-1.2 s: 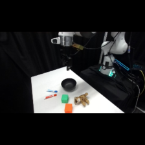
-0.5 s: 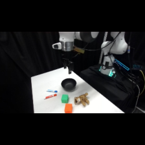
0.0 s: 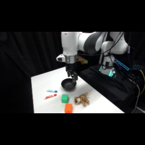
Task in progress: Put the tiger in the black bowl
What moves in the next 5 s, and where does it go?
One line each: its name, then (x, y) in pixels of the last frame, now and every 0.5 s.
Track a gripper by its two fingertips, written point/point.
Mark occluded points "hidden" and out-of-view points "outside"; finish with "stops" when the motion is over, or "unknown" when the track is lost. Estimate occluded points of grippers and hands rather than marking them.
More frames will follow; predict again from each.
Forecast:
plush tiger toy: (82, 100) (82, 100) (82, 100) (81, 100) (80, 100) (80, 94) (74, 83) (68, 76) (68, 76) (68, 80) (69, 82)
black robot gripper: (74, 82)/(69, 76) (76, 91)/(71, 85) (83, 99)/(78, 93) (84, 103)/(80, 96) (84, 105)/(80, 98) (82, 97)/(81, 94) (76, 86)/(75, 82) (70, 78)/(68, 75) (69, 78)/(68, 76) (69, 81)/(68, 78) (69, 82)/(68, 78)

